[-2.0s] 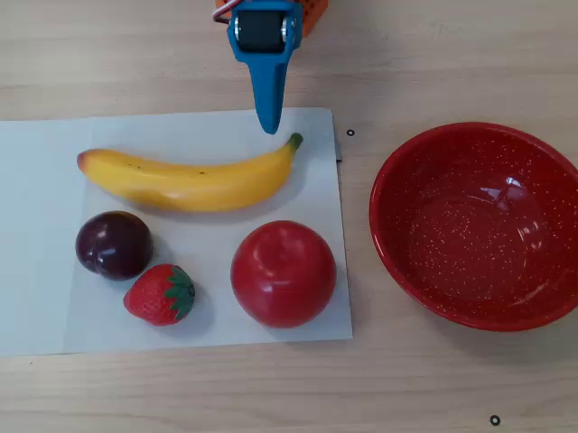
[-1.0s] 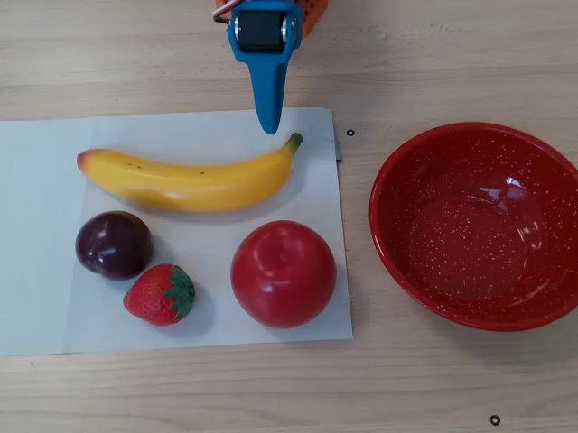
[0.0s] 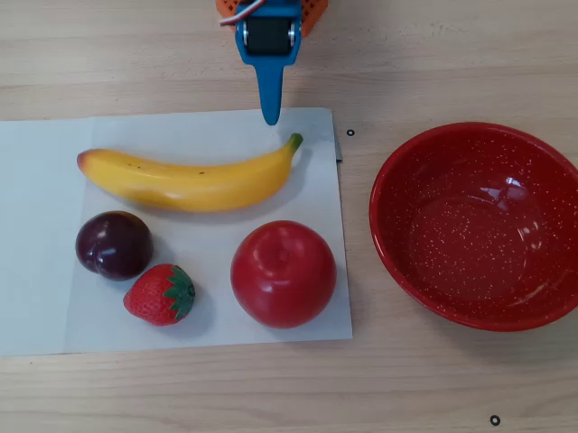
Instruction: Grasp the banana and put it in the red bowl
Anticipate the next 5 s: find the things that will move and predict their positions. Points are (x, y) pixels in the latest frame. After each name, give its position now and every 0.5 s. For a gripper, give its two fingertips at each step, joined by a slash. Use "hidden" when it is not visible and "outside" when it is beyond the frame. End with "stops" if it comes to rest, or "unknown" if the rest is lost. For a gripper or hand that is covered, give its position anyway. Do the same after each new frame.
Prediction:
yellow banana: (192, 182) (192, 182) (192, 182) (192, 182) (192, 182) (192, 182) (192, 182) (192, 182) (188, 180) (178, 168) (172, 143)
blue robot gripper: (271, 124)/(271, 119) (254, 88)/(255, 85) (228, 112)/(229, 107) (202, 136)/(203, 129) (191, 173)/(188, 144) (200, 227)/(192, 147) (196, 262)/(191, 160) (199, 266)/(192, 165) (195, 224)/(190, 166) (184, 215)/(182, 157) (178, 196)/(178, 133)

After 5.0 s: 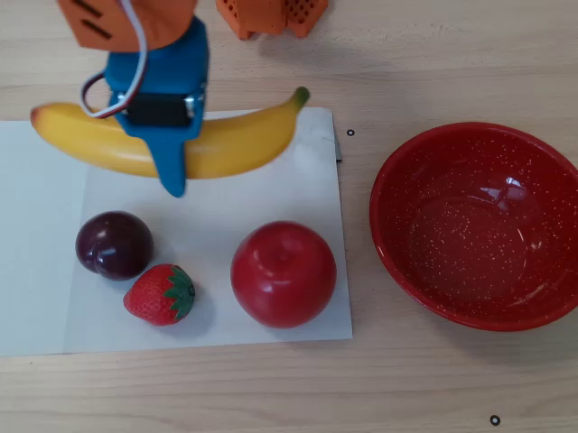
yellow banana: (172, 143) (252, 124) (386, 111) (451, 147) (461, 199) (472, 225) (477, 231) (478, 225) (477, 230) (478, 225) (480, 229)
blue robot gripper: (178, 196)/(178, 133) (285, 178)/(281, 110) (440, 150)/(404, 91) (513, 173)/(465, 122) (519, 205)/(471, 162) (495, 172)/(465, 152) (418, 127)/(413, 121) (341, 112)/(338, 107) (298, 124)/(297, 119) (285, 142)/(285, 137) (286, 139)/(286, 134)

